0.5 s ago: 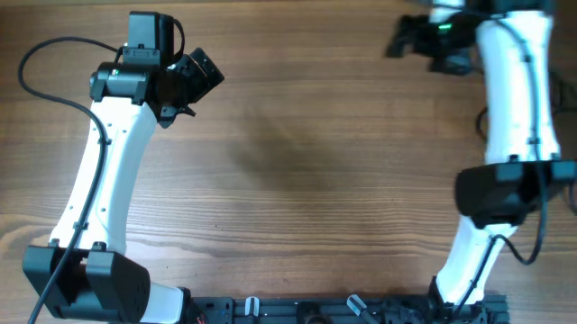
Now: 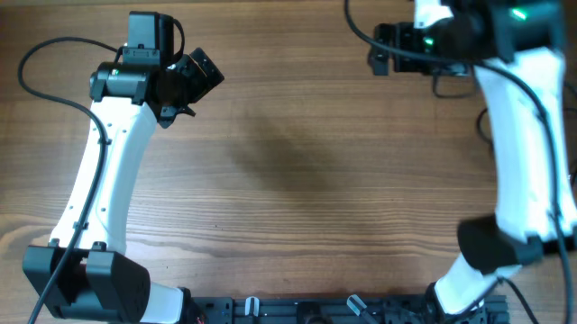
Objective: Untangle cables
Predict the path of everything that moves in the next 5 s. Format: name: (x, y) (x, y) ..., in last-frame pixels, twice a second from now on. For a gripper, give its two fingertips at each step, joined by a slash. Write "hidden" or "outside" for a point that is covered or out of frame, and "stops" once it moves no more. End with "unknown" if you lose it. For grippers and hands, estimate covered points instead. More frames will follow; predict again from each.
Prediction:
robot's left gripper: (178, 104)/(214, 75) (178, 104)/(214, 75) (178, 104)/(214, 75) (178, 104)/(214, 75) (178, 104)/(215, 74) (178, 104)/(215, 74) (178, 104)/(215, 74) (175, 106)/(211, 76) (145, 71)/(193, 50) (145, 117)/(197, 116) (149, 150)/(202, 156)
robot's right gripper: (369, 60)/(421, 61) (387, 62)/(444, 62) (417, 34)/(475, 33) (425, 101)/(482, 90) (409, 161)/(460, 150) (403, 171)/(452, 160) stops

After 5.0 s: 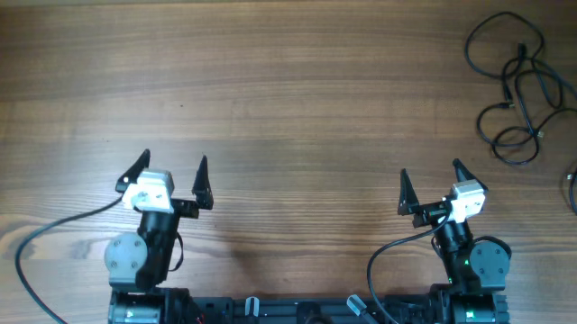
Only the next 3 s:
robot's left gripper: (149, 150)/(202, 156) (156, 163)/(207, 169) (161, 168)/(210, 175) stops

